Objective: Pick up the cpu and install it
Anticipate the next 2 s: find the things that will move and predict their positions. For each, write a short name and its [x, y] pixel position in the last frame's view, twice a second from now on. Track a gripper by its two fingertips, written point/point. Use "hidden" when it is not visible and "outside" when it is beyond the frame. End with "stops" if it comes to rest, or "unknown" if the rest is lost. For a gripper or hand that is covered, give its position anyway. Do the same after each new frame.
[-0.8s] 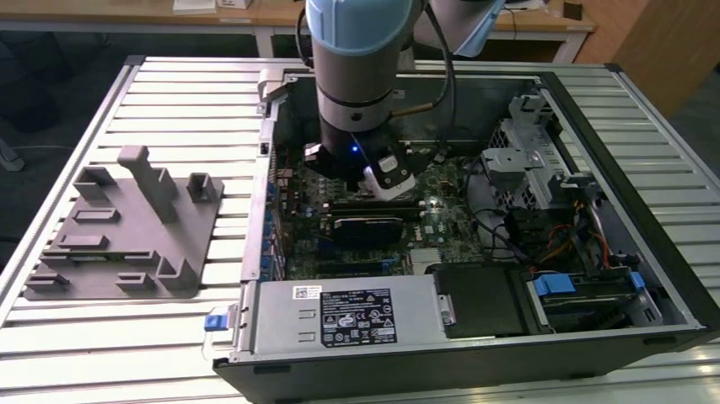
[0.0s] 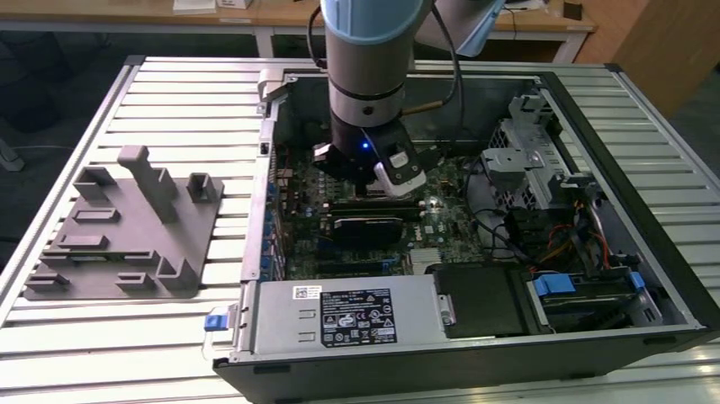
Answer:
gripper: [360, 189]/[360, 189] [364, 186]/[363, 186] [366, 181]/[366, 181] [368, 177]/[368, 177] [372, 176]/[372, 176]

